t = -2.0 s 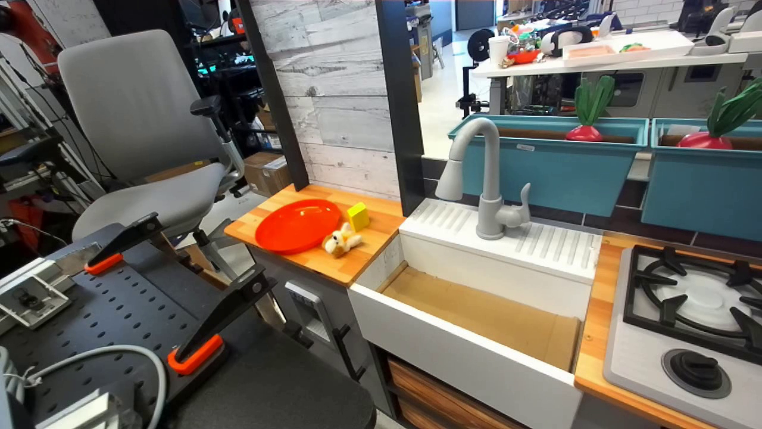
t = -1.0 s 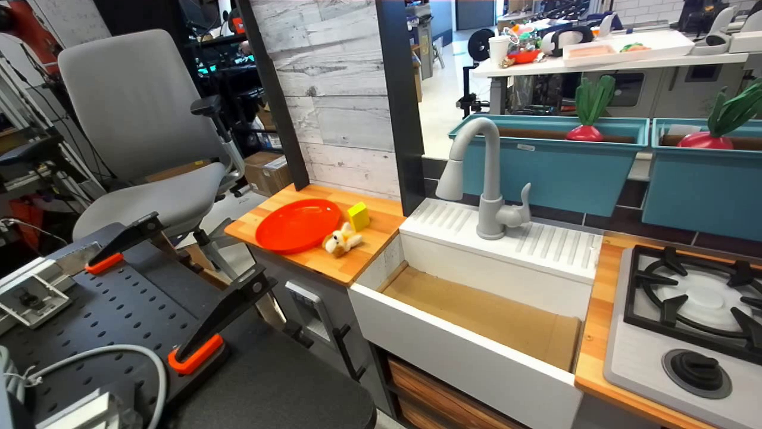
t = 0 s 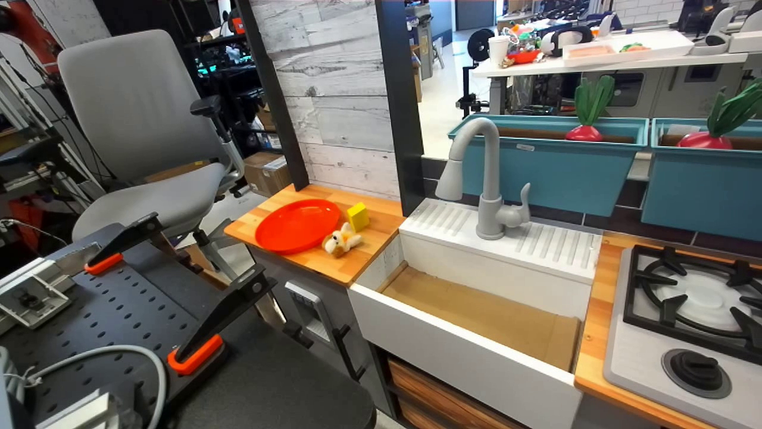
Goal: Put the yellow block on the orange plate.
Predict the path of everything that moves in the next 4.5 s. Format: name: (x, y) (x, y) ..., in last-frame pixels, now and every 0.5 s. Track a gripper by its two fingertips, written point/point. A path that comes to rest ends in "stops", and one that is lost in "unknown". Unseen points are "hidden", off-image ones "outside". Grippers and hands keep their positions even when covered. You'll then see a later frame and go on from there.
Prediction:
yellow block: (358, 217) (358, 217) (358, 217) (358, 217) (358, 217) (357, 212) (356, 207) (346, 207) (321, 216) (301, 223)
robot gripper: (211, 54)/(193, 43) (227, 64)/(205, 52) (295, 104)/(261, 88) (332, 158)/(305, 140) (369, 212)/(349, 192) (363, 210)/(352, 195) (357, 209)/(354, 198) (344, 211)/(348, 203) (319, 220)/(323, 212) (299, 228)/(302, 219)

